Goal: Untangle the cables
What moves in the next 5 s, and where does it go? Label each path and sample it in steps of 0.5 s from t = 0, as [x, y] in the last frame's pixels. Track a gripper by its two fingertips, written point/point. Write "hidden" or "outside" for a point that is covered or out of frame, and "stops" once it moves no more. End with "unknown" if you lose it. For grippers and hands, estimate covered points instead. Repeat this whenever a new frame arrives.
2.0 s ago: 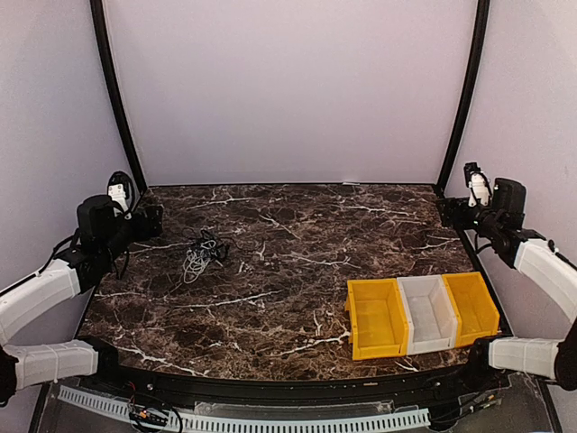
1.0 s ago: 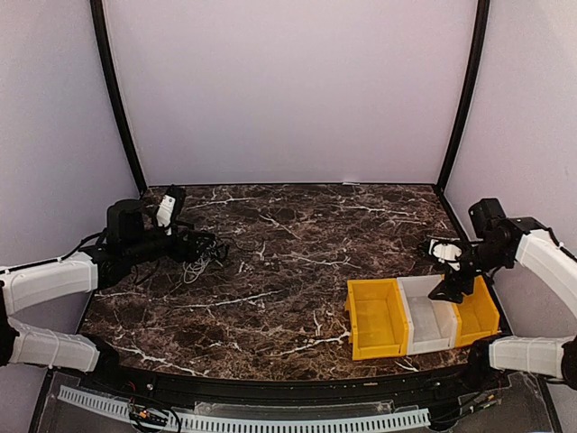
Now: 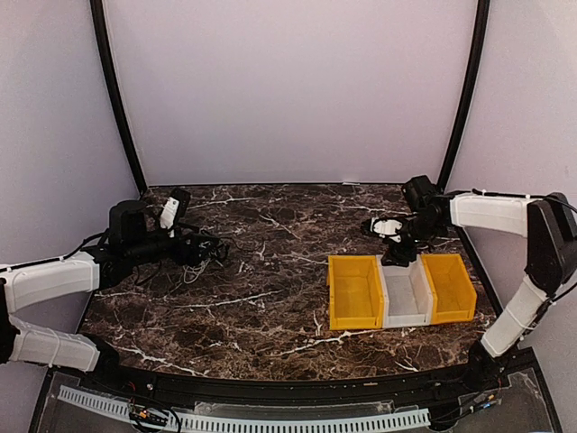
yellow and white three-bin tray: [401, 290] [373, 258] [368, 253] stops
white cable: [197, 262] [197, 262] [197, 262] [196, 265] [214, 268] stops
thin black cable: [221, 244] [221, 244] [221, 244] [221, 246] [235, 263] stops
thick black cable: [213, 249] [213, 249] [213, 249] [214, 251] [230, 266] stops
thin dark cable: [191, 263] [191, 263] [191, 263] [191, 265] [214, 273] [218, 273] stops
robot's left gripper: [199, 230]/[218, 242] [201, 232]/[220, 244] [188, 218]/[218, 220] [201, 244]/[227, 241] [236, 284]/[258, 286] [230, 263]/[258, 267] [196, 236]/[226, 233] [189, 240]/[217, 233] [194, 247]/[220, 241] [191, 249]/[216, 246] [201, 240]/[222, 244]
robot's right gripper: [382, 263]/[385, 243] [351, 228]/[355, 210] [373, 237]/[379, 209] [380, 250]/[386, 222] [375, 257]/[380, 231] [362, 260]/[364, 235] [307, 235]/[309, 224] [261, 255]/[264, 245] [258, 260]/[260, 254] [253, 258]/[253, 258] [246, 246]/[246, 245]

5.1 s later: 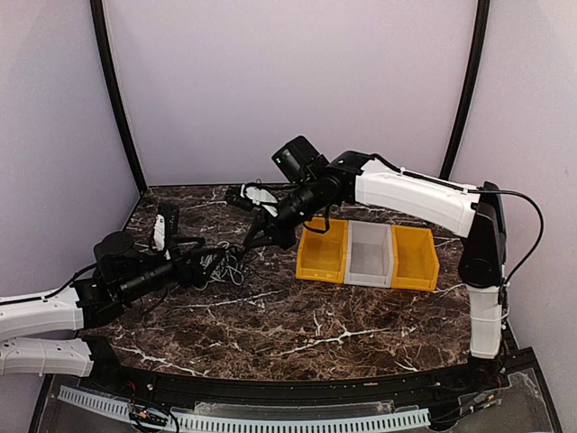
thin black cable: [236, 259] [236, 259] [236, 258] [235, 254] [223, 238] [211, 215] [188, 184] [145, 150] [171, 159] [208, 181] [227, 190]
robot's left gripper: [204, 240]/[224, 250] [227, 221]/[240, 236] [234, 236]/[243, 252] [232, 232]/[233, 233] [205, 195]/[206, 196] [197, 173]/[197, 174] [159, 62]/[160, 62] [123, 13]/[124, 13] [142, 35]/[143, 34] [184, 81]/[184, 82] [215, 105]/[215, 105]
robot's right gripper: [247, 246]/[247, 246] [248, 248]/[248, 248] [249, 243]/[249, 243] [247, 243]/[247, 233] [234, 255]/[235, 237] [217, 261]/[218, 259] [215, 257]/[217, 253] [222, 269]/[225, 264] [227, 243]/[232, 227] [262, 238]/[266, 218] [244, 216]/[248, 194]

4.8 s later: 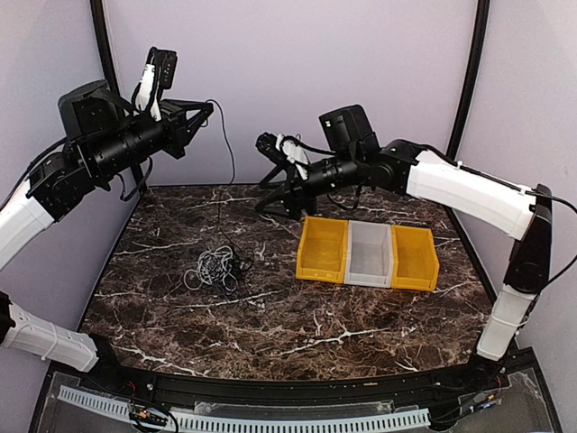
thin black cable: [225, 193] [229, 186] [242, 177] [311, 166] [398, 177] [419, 213] [422, 217] [425, 207] [423, 206] [414, 208] [408, 211]
robot's left gripper: [211, 108]/[212, 108] [213, 97]/[214, 97] [200, 107]/[201, 107] [223, 179]/[241, 188] [227, 200]/[245, 210] [227, 201]/[245, 211] [228, 202]/[245, 212] [228, 204]/[245, 214] [229, 206]/[246, 216] [230, 206]/[247, 216] [235, 212]/[252, 222]
robot's right gripper: [256, 210]/[261, 187] [233, 243]/[237, 224] [245, 216]/[245, 216] [330, 146]/[330, 146] [381, 144]/[381, 144] [423, 169]/[423, 169] [426, 194]/[426, 194] [426, 163]/[426, 163] [422, 160]/[422, 160] [412, 168]/[412, 168] [410, 167]/[410, 167]

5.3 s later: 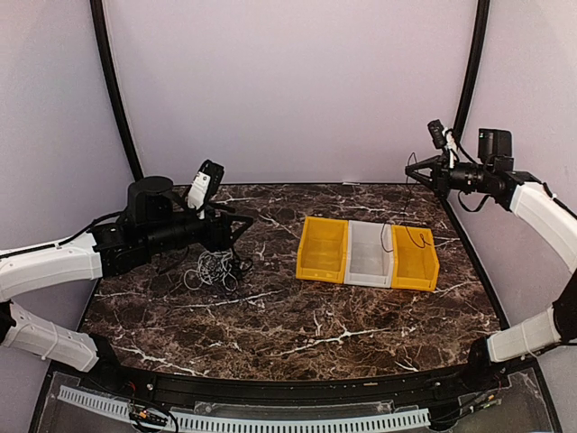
white cable: [212, 268] [212, 268] [212, 268] [212, 268] [212, 268] [212, 268] [212, 268] [212, 268] [212, 283] [212, 292] [213, 291]
thin black cable: [406, 215] [416, 221] [421, 231] [417, 246] [414, 260] [413, 262] [412, 256] stops
thick black cable: [234, 266] [234, 266] [234, 266] [234, 266] [234, 266] [234, 266] [234, 266] [234, 266] [237, 280] [240, 291] [242, 292]
thin dark cable: [219, 281] [219, 281] [219, 281] [219, 281] [219, 281] [219, 281] [219, 281] [219, 281] [222, 296] [226, 307] [229, 308]
robot's left gripper: [235, 212]/[252, 222] [236, 212]/[252, 222] [239, 214]/[255, 224] [240, 219]/[256, 228] [236, 234]/[252, 242] [234, 227]/[258, 230] [194, 208]/[225, 205] [207, 227]/[234, 224] [218, 264]/[234, 261] [228, 278]/[245, 277] [199, 240]/[218, 237]
robot's right gripper: [407, 170]/[407, 170] [418, 176]/[418, 176] [439, 182]/[439, 182] [423, 218]/[423, 218] [412, 250]/[412, 250] [409, 255]/[416, 249] [412, 230]/[424, 219] [413, 228]/[425, 213] [399, 235]/[408, 218] [358, 249]/[363, 231] [307, 238]/[311, 221]

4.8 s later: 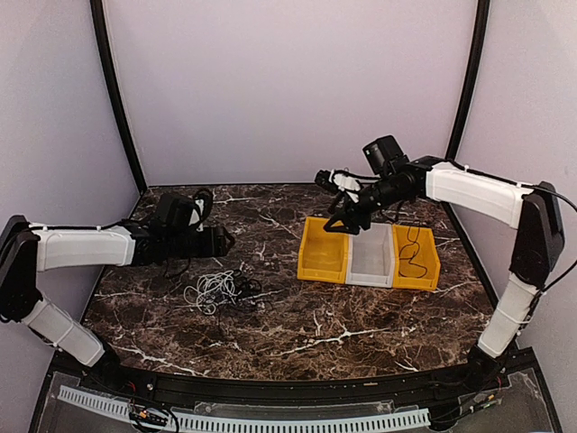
white cable: [212, 290] [216, 291] [221, 292] [227, 294] [229, 294] [229, 294] [228, 294] [232, 295] [244, 290] [253, 286] [253, 287]
thick black cable: [242, 291] [244, 293] [248, 295] [251, 297] [252, 298] [252, 298] [252, 298] [256, 296] [269, 284] [274, 272] [263, 249]
thin dark cable: [228, 308] [230, 310] [234, 314] [238, 317] [239, 318] [239, 318] [239, 318] [240, 319] [247, 317] [249, 314] [244, 312]
robot's left gripper: [210, 243]/[233, 241] [207, 260]/[223, 257] [234, 287]/[249, 286] [202, 242]/[222, 237] [196, 251]/[216, 245] [194, 251]/[213, 245] [194, 253]/[213, 247] [198, 253]/[217, 249] [218, 245]/[233, 255] [251, 256]/[266, 275] [271, 260]/[279, 268]
robot's right gripper: [326, 229]/[330, 212] [300, 245]/[303, 228] [306, 254]/[308, 236] [276, 279]/[276, 261] [274, 291]/[272, 271] [264, 297]/[260, 281] [257, 299]/[255, 289] [264, 296]/[263, 296] [267, 264]/[267, 264] [258, 246]/[258, 245] [252, 222]/[252, 221]

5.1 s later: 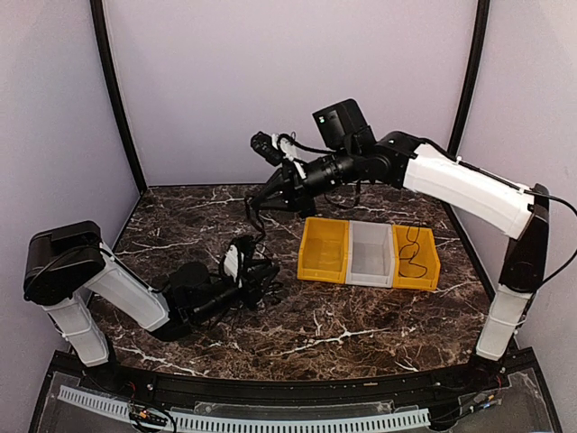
thick black cable: [259, 241] [250, 201] [279, 179] [321, 172] [371, 185] [403, 195] [413, 225] [415, 247] [414, 253] stops
robot's left gripper: [271, 261]/[278, 268] [259, 270]/[266, 275] [242, 271]/[249, 275] [236, 268]/[256, 278] [222, 258]/[248, 267] [211, 260]/[237, 267] [212, 259]/[239, 266] [214, 262]/[240, 269] [217, 265]/[243, 272] stops
robot's right gripper: [253, 204]/[253, 203] [258, 143]/[258, 142] [282, 115]/[282, 114] [333, 128]/[333, 128] [377, 146]/[377, 145] [417, 147]/[417, 147] [426, 190]/[426, 190] [423, 226]/[424, 226] [411, 246]/[411, 245] [409, 256]/[409, 256] [415, 242]/[422, 235]

